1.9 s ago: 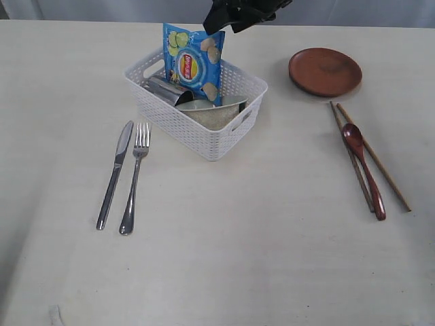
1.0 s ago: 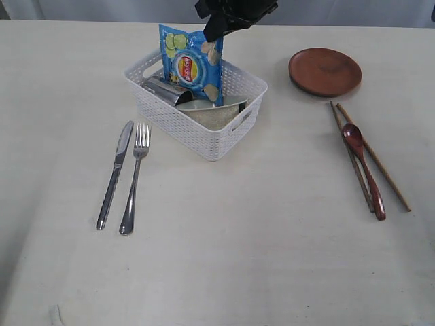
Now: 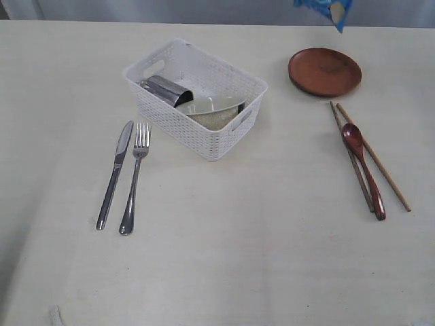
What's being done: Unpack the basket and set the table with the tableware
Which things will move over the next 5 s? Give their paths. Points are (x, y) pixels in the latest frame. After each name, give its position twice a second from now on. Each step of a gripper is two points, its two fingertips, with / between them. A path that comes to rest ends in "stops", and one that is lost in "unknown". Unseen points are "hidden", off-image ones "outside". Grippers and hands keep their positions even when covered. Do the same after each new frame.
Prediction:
blue chip bag: (328, 0) (330, 46) (324, 54) (339, 58) (339, 62) (339, 65) (339, 65) (329, 66) stops
robot's right gripper: outside (354, 35)/(354, 35) (359, 52)/(359, 52) (350, 38)/(360, 55) (374, 26)/(384, 44) (397, 53)/(397, 53) (367, 58)/(367, 58) (351, 58)/(351, 58) outside outside (215, 73)/(215, 73)

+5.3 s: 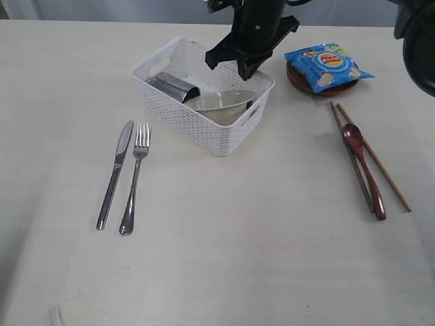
white plastic basket: (204, 96) (219, 88) (226, 85) (226, 85) (226, 85) (226, 85) (224, 84) (224, 81) (232, 77) (233, 76) (233, 74)
steel cup: (174, 90) (188, 85) (194, 84) (194, 84) (193, 84) (192, 84) (190, 83) (189, 73) (188, 38) (150, 30) (121, 40)
pale ceramic bowl: (220, 110) (238, 99) (245, 95) (245, 94) (245, 94) (245, 94) (243, 92) (251, 81) (252, 66) (250, 72) (247, 77)
robot's right gripper: (244, 75)/(244, 75) (282, 68)/(282, 68) (238, 36)/(242, 36) (192, 69)/(211, 75) (197, 63)/(215, 72) (202, 80)/(219, 88) (191, 75)/(207, 85) (186, 64)/(188, 66) (180, 20)/(183, 22) (164, 27)/(167, 28) (98, 34)/(102, 32)

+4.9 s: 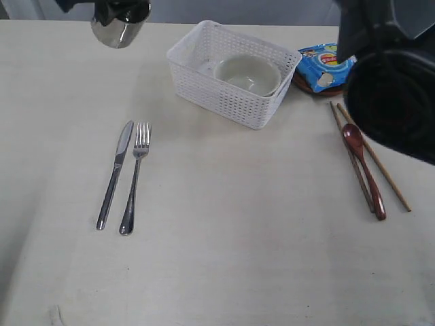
steel cup: (119, 24) (133, 72) (156, 73) (160, 71) (148, 80) (142, 84) stops
robot's right gripper: (102, 18)/(105, 17) (122, 81)/(125, 79) (132, 82)/(134, 80) (130, 78)/(133, 77) (126, 84)/(129, 82) (122, 95)/(137, 85) (118, 88)/(134, 76) (122, 83)/(137, 72) (123, 28)/(144, 18) outside (257, 34)/(276, 37)

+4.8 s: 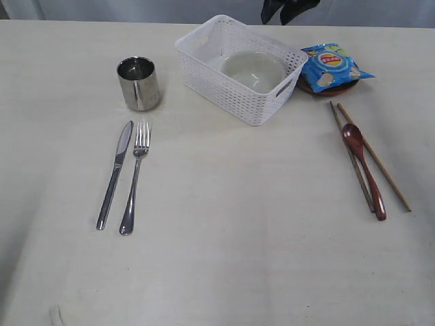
white plastic basket: (241, 70) (241, 70) (241, 70) (241, 70) (241, 70) (241, 70) (246, 72) (259, 77) (267, 81) (271, 83) (271, 83)
pale ceramic bowl: (253, 75) (253, 75) (253, 75) (253, 74) (253, 74) (254, 75) (260, 77) (273, 83) (280, 86) stops
robot's right gripper: (260, 21)/(279, 22) (239, 39)/(258, 42) (212, 56)/(232, 56) (199, 39)/(219, 45) (219, 49)/(239, 51) (244, 65)/(264, 62) (271, 72)/(271, 72) (301, 91)/(301, 91) (308, 85)/(310, 84) (298, 77)/(319, 78) (293, 83)/(313, 84)

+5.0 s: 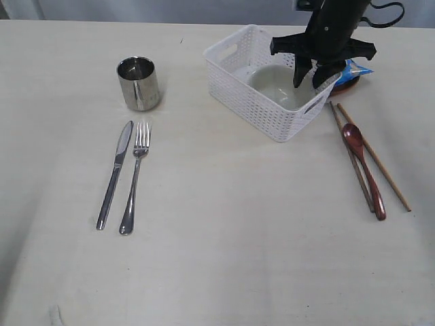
pale ceramic bowl: (281, 88) (281, 88) (279, 89) (276, 87) (266, 61) (239, 37) (209, 162) (211, 160) (212, 166) (212, 169) (212, 169)
robot's right gripper: (293, 83)/(313, 84) (293, 76)/(313, 76) (296, 83)/(316, 83) (301, 90)/(306, 90) (293, 51)/(296, 51) (277, 6)/(279, 6) (240, 153)/(243, 153) (241, 151)/(244, 151) (234, 155)/(248, 154) (274, 101)/(298, 99) (350, 143)/(378, 145)

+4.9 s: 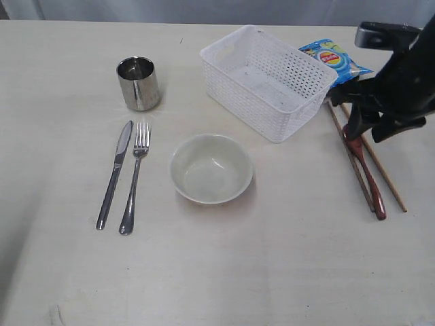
dark red wooden spoon: (365, 170) (365, 170) (367, 169) (367, 163) (322, 130) (259, 173) (242, 179) (240, 177) (235, 185) stops
robot's right gripper: (346, 135)/(373, 136) (358, 152)/(384, 150) (358, 168)/(378, 166) (363, 168)/(368, 168) (331, 115)/(336, 114) (248, 189)/(252, 184) (234, 174)/(238, 170) (234, 176)/(240, 170) (238, 154)/(256, 135) (366, 87)/(393, 82) (345, 136)/(366, 135)

